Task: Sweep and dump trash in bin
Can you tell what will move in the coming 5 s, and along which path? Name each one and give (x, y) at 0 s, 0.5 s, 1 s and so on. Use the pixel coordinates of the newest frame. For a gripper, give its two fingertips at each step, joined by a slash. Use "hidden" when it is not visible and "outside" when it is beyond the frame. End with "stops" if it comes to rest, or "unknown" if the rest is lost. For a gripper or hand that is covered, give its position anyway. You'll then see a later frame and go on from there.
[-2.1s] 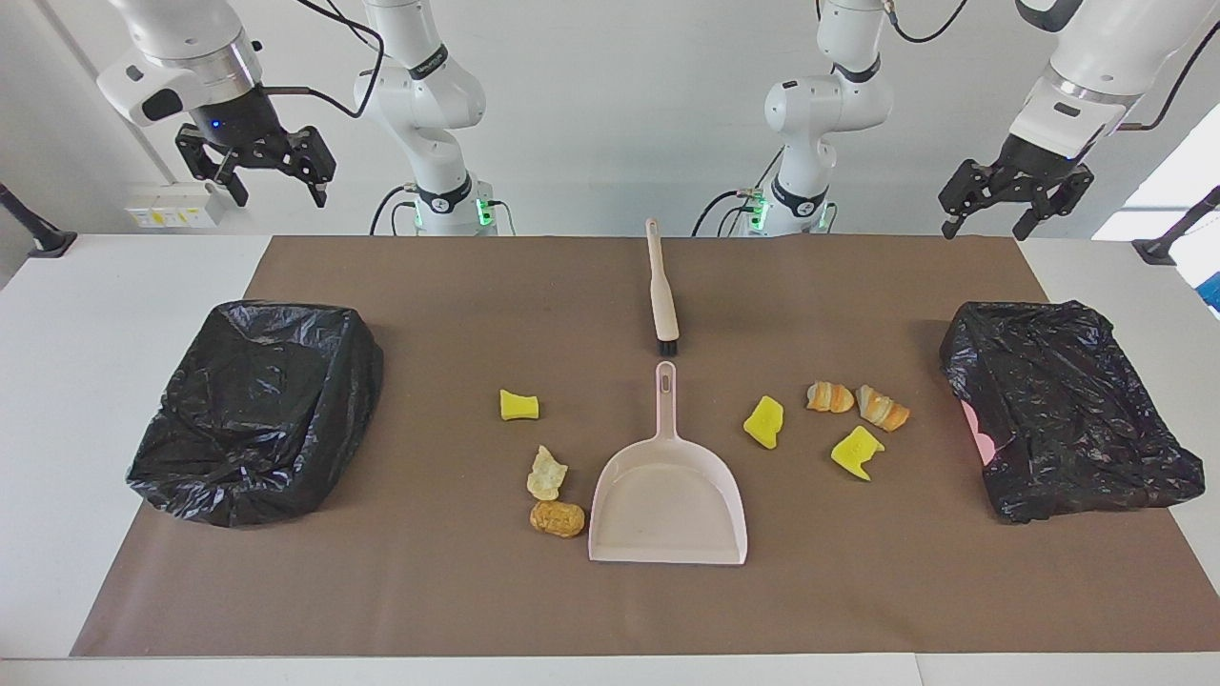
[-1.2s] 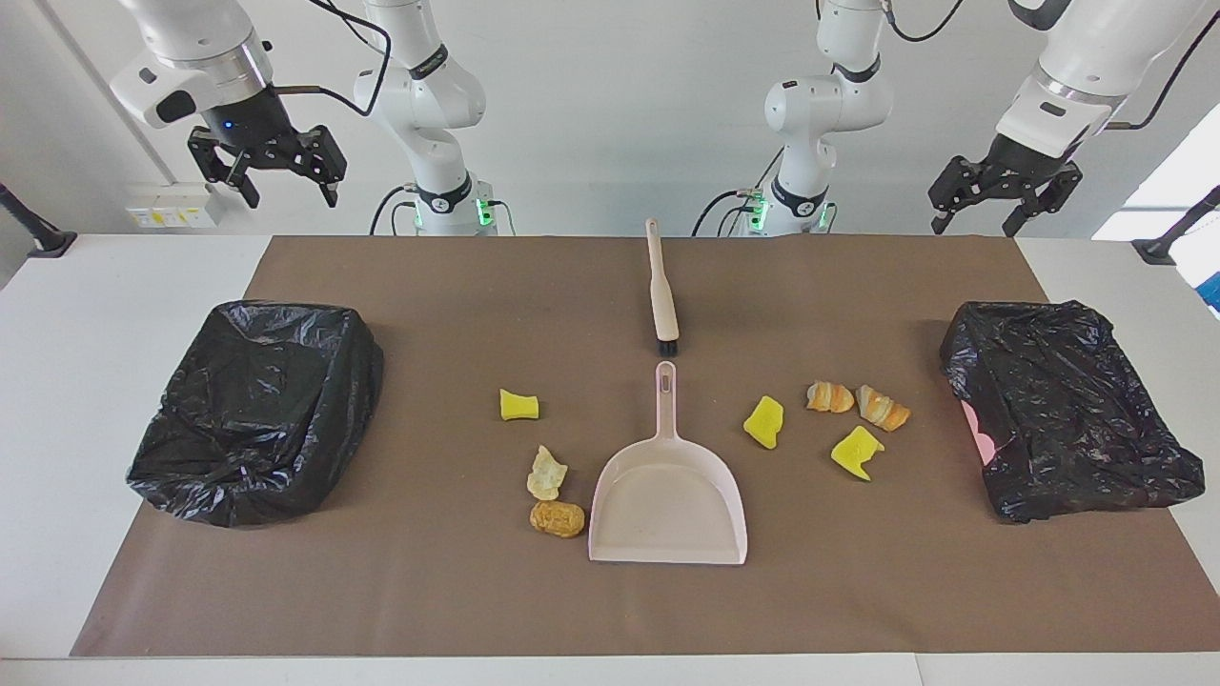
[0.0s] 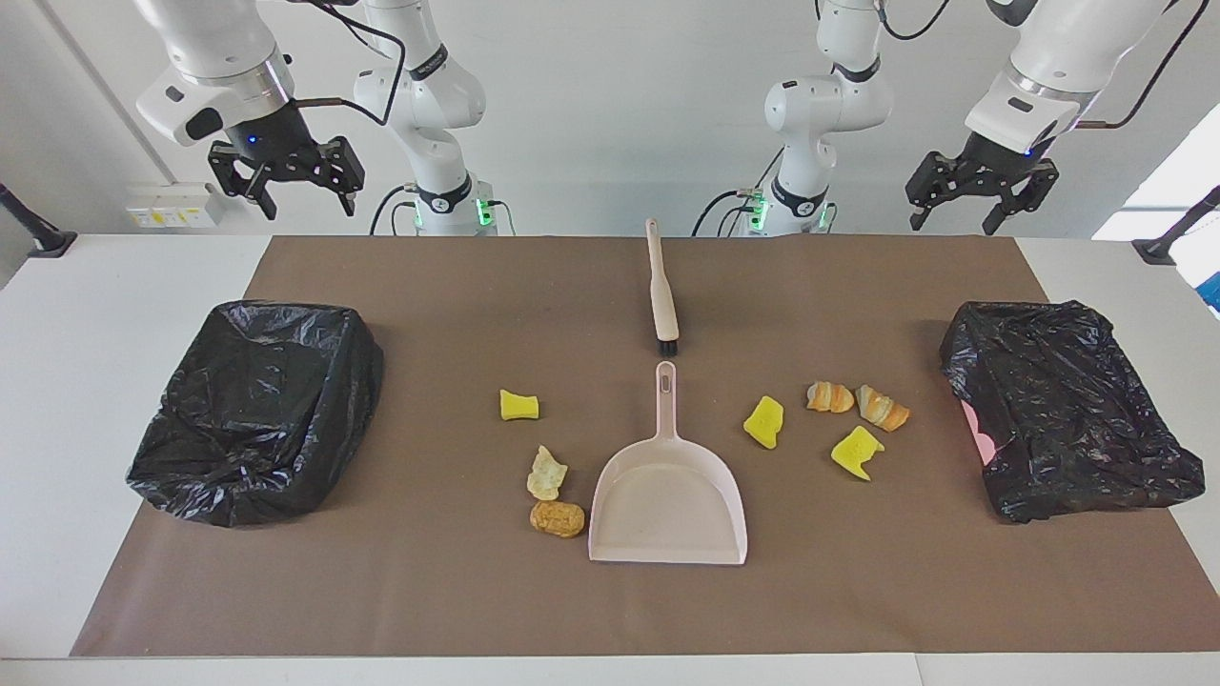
robot's left gripper: (919, 226)/(987, 229) (900, 225)/(967, 229) (900, 223)/(967, 227) (897, 222)/(964, 226) (867, 223)/(930, 227) (758, 238)/(812, 236) (674, 250)/(722, 250) (637, 267)/(681, 269) (633, 261)/(677, 263) (637, 259)/(665, 260) (661, 258)/(673, 257)
robot's right gripper: (275, 215)/(348, 212) (276, 215)/(349, 211) (276, 220)/(349, 217) (287, 230)/(360, 226) (294, 249)/(366, 244) (348, 313)/(418, 301) (428, 346)/(494, 336) (510, 377)/(572, 371) (560, 404)/(619, 402) (594, 424)/(652, 427) (625, 413)/(684, 413)

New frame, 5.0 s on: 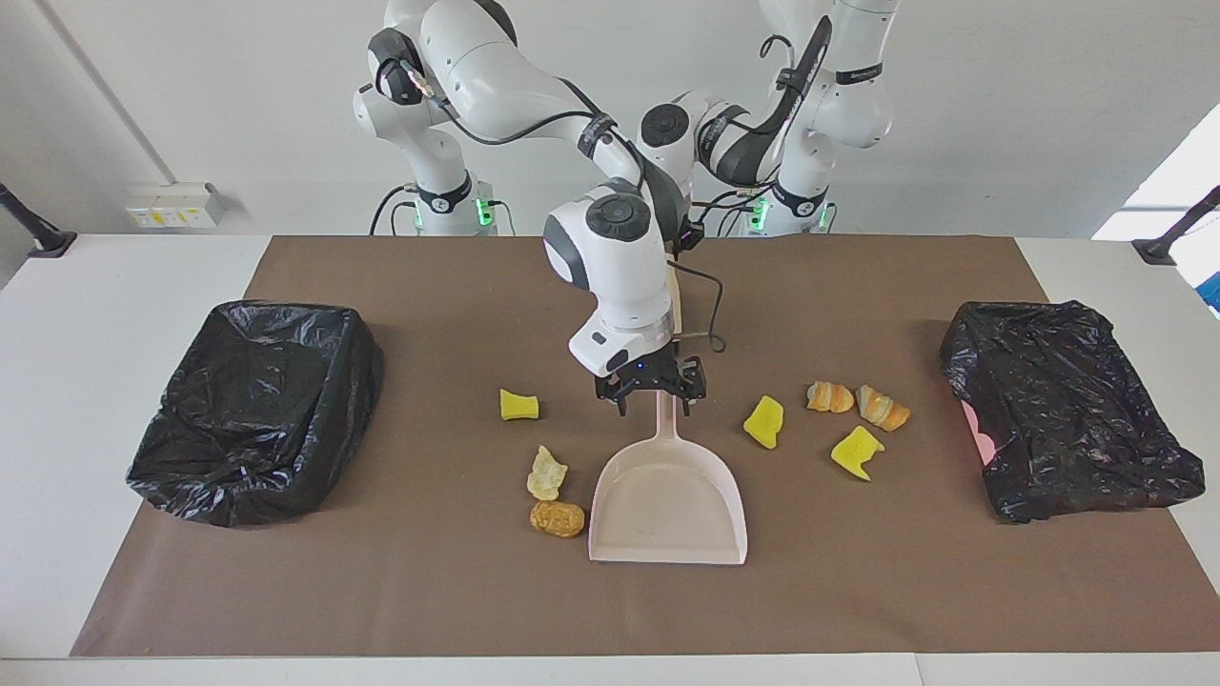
pink dustpan: (667, 488) (667, 488) (667, 488) (667, 488) (666, 487) (655, 474) (647, 448) (640, 421) (636, 397) (633, 388) (631, 385)
beige hand brush: (665, 293) (711, 294) (785, 302) (879, 323) (926, 365) (916, 375) (881, 375) (845, 374) (832, 373) (840, 373) (798, 370)
notched yellow-green sponge piece: (856, 452) (856, 452) (856, 452) (856, 452) (856, 452) (855, 452) (842, 454) (829, 456) (823, 459) stops
short croissant piece: (829, 396) (829, 396) (829, 396) (829, 396) (829, 396) (827, 396) (801, 388) (775, 380) (759, 375) (759, 375) (746, 366)
tapered croissant piece: (883, 408) (883, 408) (883, 408) (883, 408) (883, 408) (880, 408) (848, 404) (817, 400) (797, 398) (797, 398) (771, 394)
robot's left gripper: (661, 258)/(673, 257) (702, 252)/(715, 251) (767, 250)/(781, 249) (844, 280)/(857, 277) (885, 327)/(897, 323) (888, 330)/(901, 327) (887, 331)/(901, 328) (837, 334)/(850, 332) (807, 327)/(820, 326) (819, 330)/(832, 326) (778, 332)/(791, 330)
robot's right gripper: (625, 413)/(684, 413) (627, 416)/(685, 417) (627, 416)/(684, 416) (642, 414)/(693, 413) (652, 415)/(673, 415) (638, 400)/(656, 400) (603, 382)/(620, 376) (573, 371)/(585, 360) (566, 371)/(571, 356) stops

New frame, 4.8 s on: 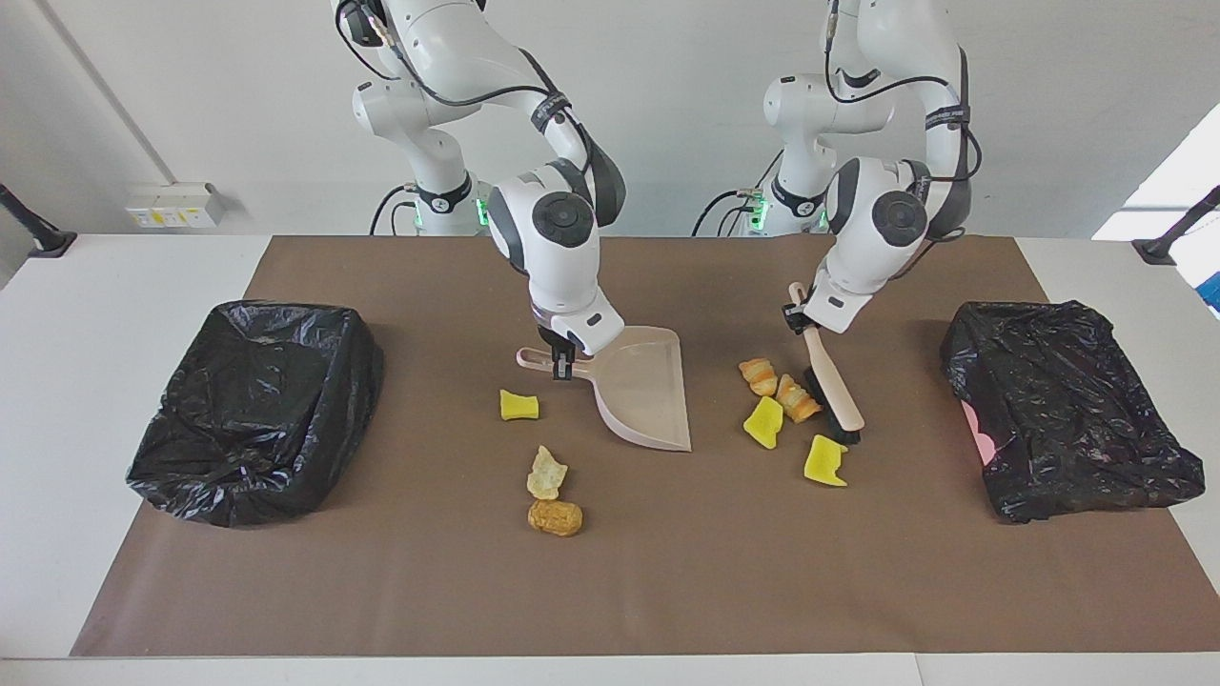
beige hand brush: (825, 372) (762, 368) (711, 356) (719, 346) (746, 304) (708, 309) (687, 338) (736, 350) (807, 385) (850, 423) (813, 429)
yellow sponge piece: (764, 421) (735, 423) (635, 415) stops
notched yellow-green sponge piece: (825, 461) (813, 459) (812, 459) (812, 459) (812, 459) (812, 459) (812, 459) (812, 459) (812, 459) (812, 459) (788, 452)
short croissant piece: (759, 375) (730, 354) (717, 345) (715, 345) (715, 345) (711, 351) (677, 389) stops
tapered croissant piece: (797, 398) (737, 387) (687, 377) (665, 377) (665, 377) (664, 378) (646, 391) stops
robot's left gripper: (798, 331)/(810, 328) (741, 326)/(754, 325) (686, 312)/(699, 311) (696, 300)/(708, 299) (709, 271)/(718, 264) (671, 276)/(681, 271) (659, 299)/(671, 298) (697, 306)/(709, 307) (791, 332)/(805, 332) (831, 374)/(846, 373) (796, 379)/(810, 379)

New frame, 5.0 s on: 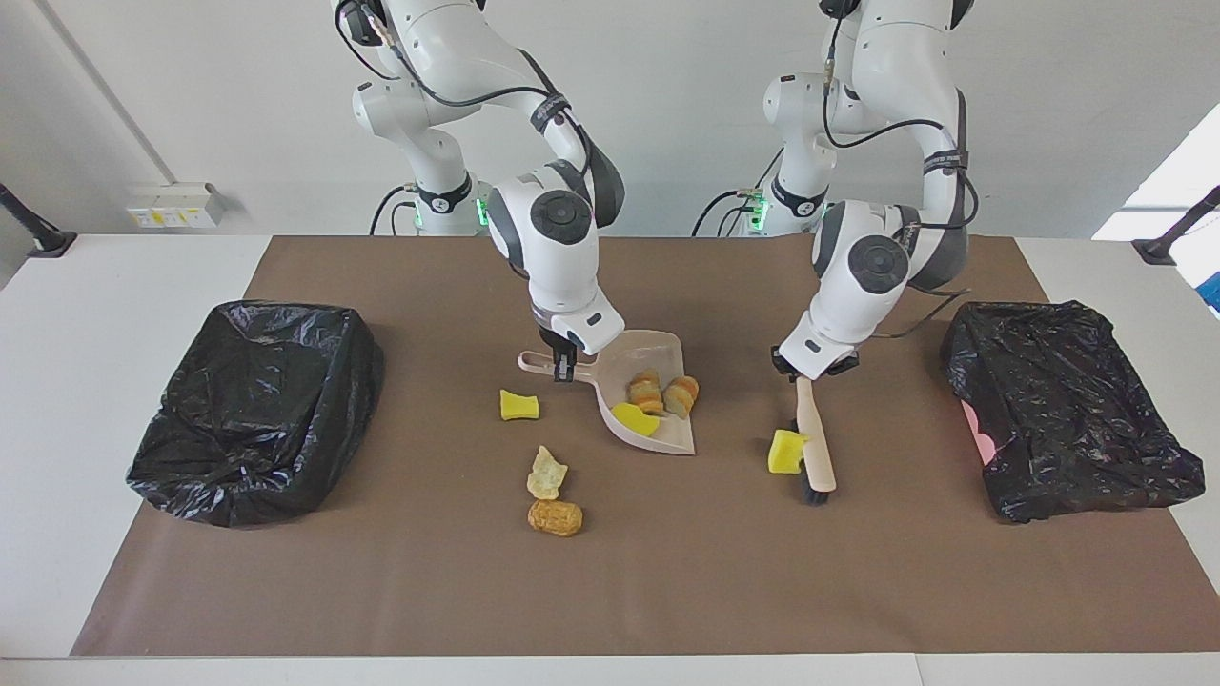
pink dustpan: (633, 387) (635, 389) (623, 397) (624, 404) (602, 403) (566, 396) (478, 389) (363, 373) (242, 366) (186, 359) (176, 347)
beige hand brush: (812, 429) (726, 392) (684, 358) (683, 338) (699, 310) (691, 280) (657, 275) (639, 276) (641, 276) (641, 275) (652, 282)
yellow sponge piece: (635, 417) (637, 419) (624, 426) (624, 434) (601, 434) (564, 429) (475, 424) (358, 406) (235, 397) (185, 391) (218, 387)
notched yellow-green sponge piece: (787, 452) (703, 415) (653, 387) (644, 383) (629, 385) (597, 382) (512, 375) (398, 355) (287, 350) (250, 351) (290, 375)
short croissant piece: (681, 394) (681, 396) (642, 386) (639, 375) (620, 373) (587, 365) (505, 357) (398, 339) (292, 334) (242, 334) (300, 340)
tapered croissant piece: (644, 391) (646, 394) (617, 394) (614, 400) (592, 398) (556, 391) (470, 385) (356, 369) (243, 359) (203, 355) (257, 356)
robot's left gripper: (794, 378)/(809, 378) (711, 345)/(724, 346) (673, 310)/(686, 311) (674, 296)/(688, 297) (706, 270)/(720, 270) (676, 233)/(689, 233) (641, 238)/(653, 238) (626, 234)/(638, 235) (628, 237)/(640, 237) (624, 247)/(636, 246) (634, 252)/(646, 251)
robot's right gripper: (565, 382)/(566, 367) (566, 384)/(567, 369) (554, 389)/(556, 374) (556, 396)/(559, 380) (540, 401)/(543, 385) (490, 391)/(494, 374) (390, 387)/(395, 370) (275, 372)/(281, 355) (138, 344)/(148, 328) (77, 334)/(86, 317) (69, 333)/(73, 314)

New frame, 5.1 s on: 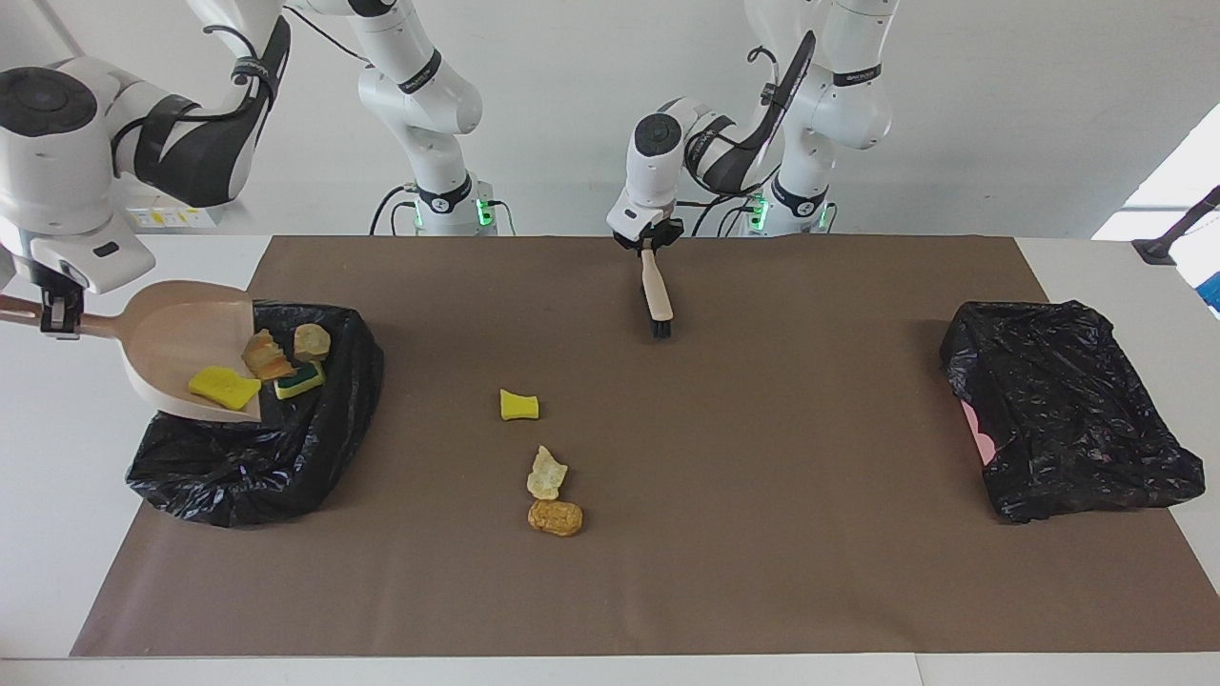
pink dustpan: (175, 345) (151, 332) (135, 319) (190, 334) (297, 361) (385, 394) (489, 428) (571, 454) (624, 470) (667, 482) (667, 482)
yellow sponge piece: (225, 387) (242, 386) (231, 449) stops
robot's left gripper: (638, 254)/(650, 252) (643, 254)/(655, 253) (638, 252)/(651, 250) (636, 252)/(653, 250) (624, 255)/(665, 250) (664, 292)/(709, 282) (739, 302)/(788, 292) (823, 303)/(878, 298) (872, 324)/(931, 316) (879, 319)/(937, 309) (890, 328)/(946, 314)
robot's right gripper: (67, 335)/(70, 316) (39, 314)/(41, 294) (11, 290)/(12, 270) (77, 307)/(83, 288) (195, 327)/(206, 310) (292, 347)/(306, 332) (420, 372)/(436, 360) (541, 375)/(559, 369) (631, 395)/(649, 392) (627, 410)/(674, 407) (610, 370)/(664, 368)

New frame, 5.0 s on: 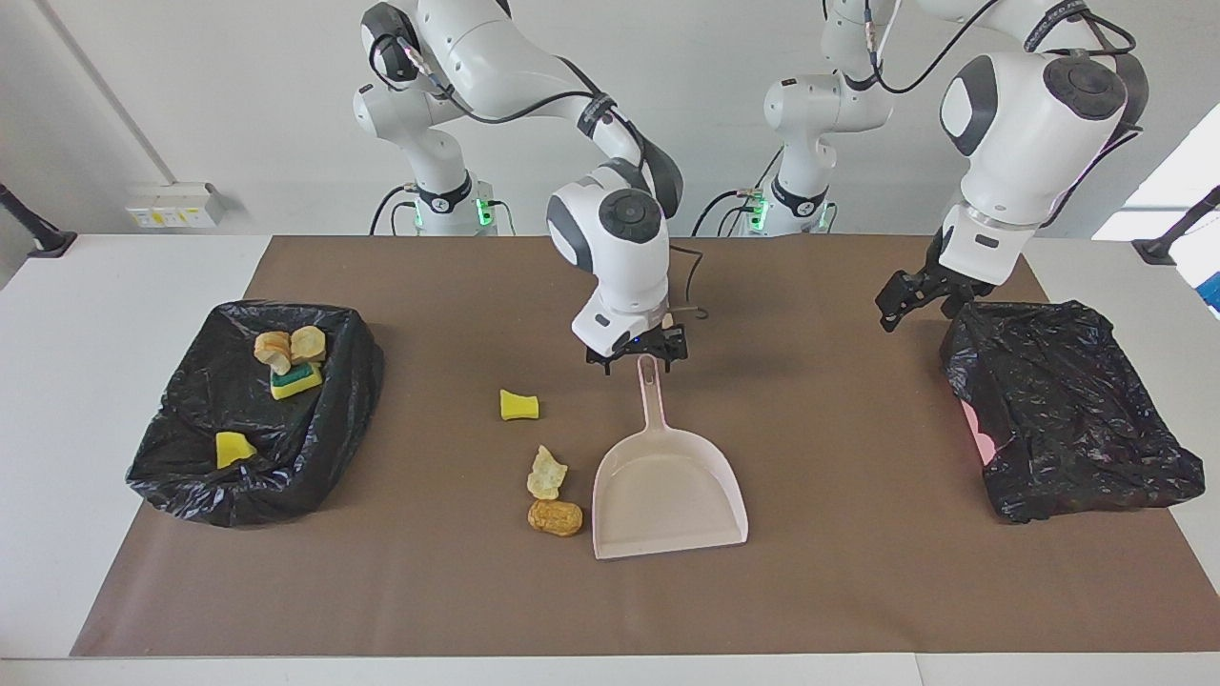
pink dustpan: (667, 482) (667, 482) (667, 482) (667, 482) (667, 482) (667, 482) (655, 479) (674, 482) (703, 450) (700, 412) (694, 415)
beige hand brush: (654, 288) (654, 288) (654, 288) (653, 287) (647, 286) (599, 282) (531, 324) (452, 389) (414, 456) (466, 473) (559, 439)
brown nugget: (555, 518) (555, 518) (555, 518) (555, 518) (555, 518) (555, 518) (491, 513) (467, 513) (467, 513) (499, 508) (594, 473)
pale yellow food scrap: (547, 473) (547, 473) (547, 473) (547, 473) (547, 473) (547, 473) (542, 471) (543, 473) (543, 473) (543, 473) (590, 433)
robot's left gripper: (890, 328)/(946, 315) (867, 358)/(923, 350) (740, 390)/(798, 391) (648, 388)/(703, 396) (631, 398)/(684, 402) (622, 394)/(674, 397) (640, 395)/(658, 395) (688, 386)/(707, 392) (769, 377)/(783, 391) (784, 370)/(791, 386) (769, 366)/(778, 380)
robot's right gripper: (610, 368)/(664, 367) (621, 286)/(670, 286) (626, 247)/(670, 245) (627, 242)/(662, 241) (640, 241)/(653, 241) (600, 228)/(613, 229) (528, 266)/(542, 266) (440, 327)/(456, 326) (390, 393)/(407, 391) (434, 414)/(449, 411) (528, 381)/(542, 377)

